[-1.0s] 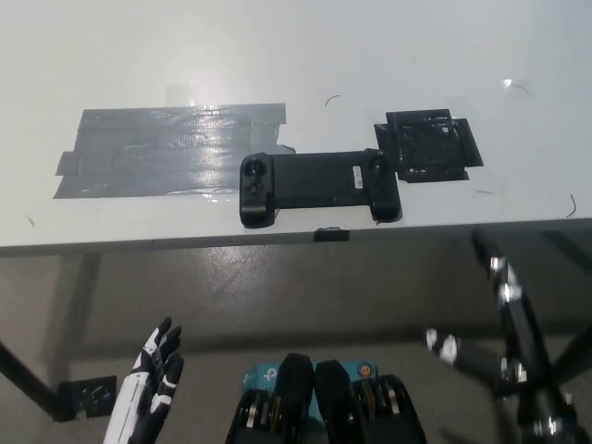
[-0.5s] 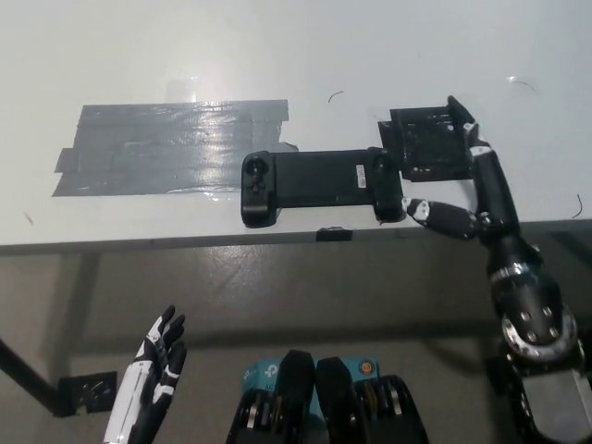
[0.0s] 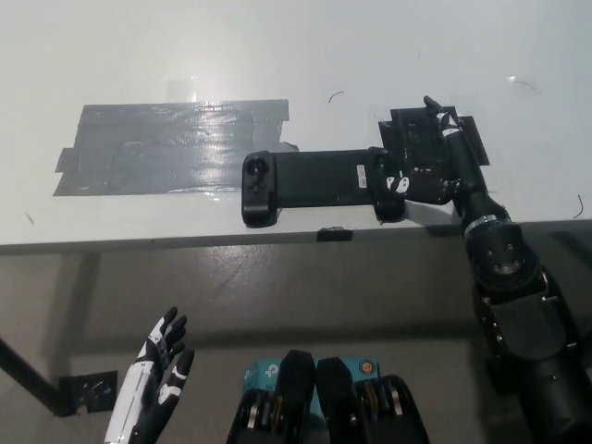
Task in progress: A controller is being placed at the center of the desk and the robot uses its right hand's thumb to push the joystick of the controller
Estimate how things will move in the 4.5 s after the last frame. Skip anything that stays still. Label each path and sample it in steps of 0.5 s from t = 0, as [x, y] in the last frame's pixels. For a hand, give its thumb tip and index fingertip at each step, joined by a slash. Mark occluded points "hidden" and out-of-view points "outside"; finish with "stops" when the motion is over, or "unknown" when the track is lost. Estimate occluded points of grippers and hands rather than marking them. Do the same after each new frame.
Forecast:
left robot hand: [191, 351]/[175, 308] [193, 350]/[178, 307] [191, 344]/[180, 303] [187, 336]/[180, 299] [187, 332]/[180, 296] [186, 329]/[180, 293] [188, 326]/[181, 290] [190, 319]/[183, 284] [192, 319]/[184, 281] [195, 324]/[184, 283]
right robot hand: [378, 179]/[426, 97] [376, 176]/[425, 99] [376, 169]/[424, 91] [374, 163]/[421, 94] [378, 148]/[417, 91] [390, 101]/[429, 41] [389, 104]/[451, 10] [399, 231]/[467, 123] [403, 352]/[455, 261] [396, 366]/[438, 284]

